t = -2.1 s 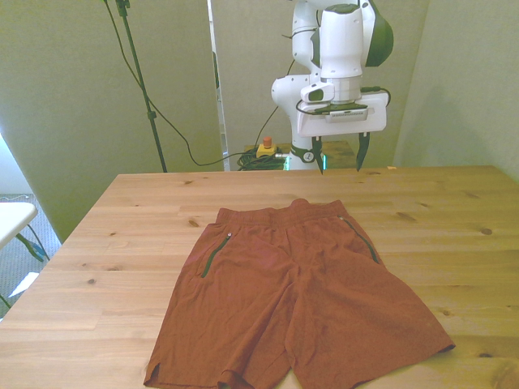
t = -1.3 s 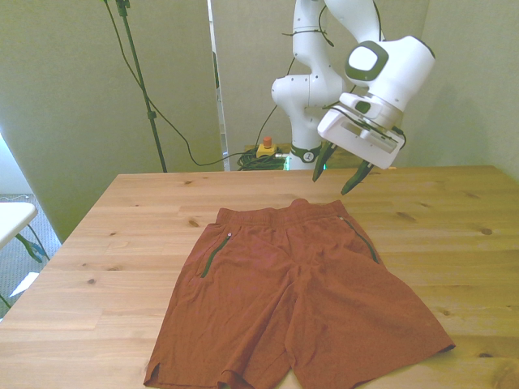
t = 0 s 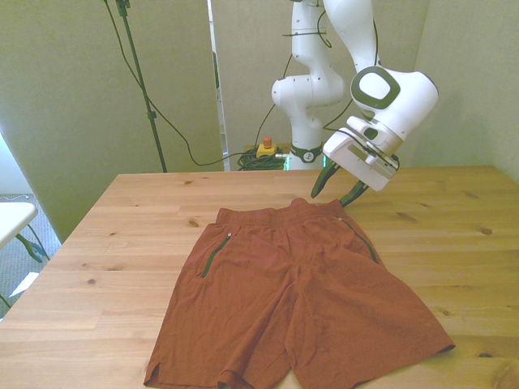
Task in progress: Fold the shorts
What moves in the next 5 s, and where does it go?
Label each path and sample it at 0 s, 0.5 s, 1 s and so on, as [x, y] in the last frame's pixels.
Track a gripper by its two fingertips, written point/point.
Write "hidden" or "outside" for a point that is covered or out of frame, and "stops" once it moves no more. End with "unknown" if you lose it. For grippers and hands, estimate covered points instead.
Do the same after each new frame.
rust orange shorts: [290, 301] [290, 301] [290, 301] [290, 301] [287, 294] [272, 292] [252, 293] stops
gripper: [315, 195]/[336, 208] [321, 200]/[336, 208] [328, 204]/[333, 207] [335, 200]/[335, 200] [314, 170]/[314, 170] [251, 151]/[251, 151] [218, 177]/[218, 177] [205, 200]/[205, 200] [194, 199]/[207, 206] [176, 182]/[200, 197] [298, 180]/[322, 198]

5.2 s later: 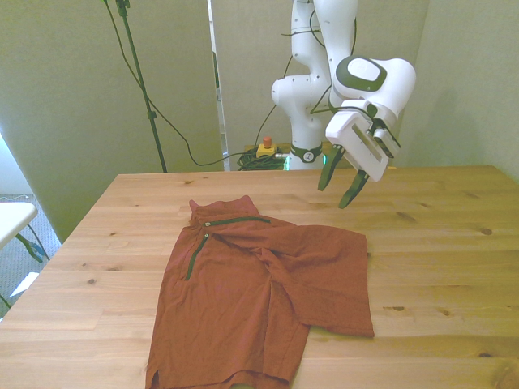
rust orange shorts: [248, 294] [248, 294] [248, 294] [248, 294] [248, 294] [246, 294] [229, 298] [209, 306] [200, 310] stops
gripper: [324, 189]/[343, 205] [325, 217]/[344, 228] [304, 240]/[328, 255] [314, 247]/[339, 261] [325, 249]/[339, 258] [326, 248]/[329, 250] [223, 212]/[223, 212] [150, 235]/[150, 235] [132, 255]/[147, 267] [94, 225]/[133, 255] [254, 210]/[303, 218]

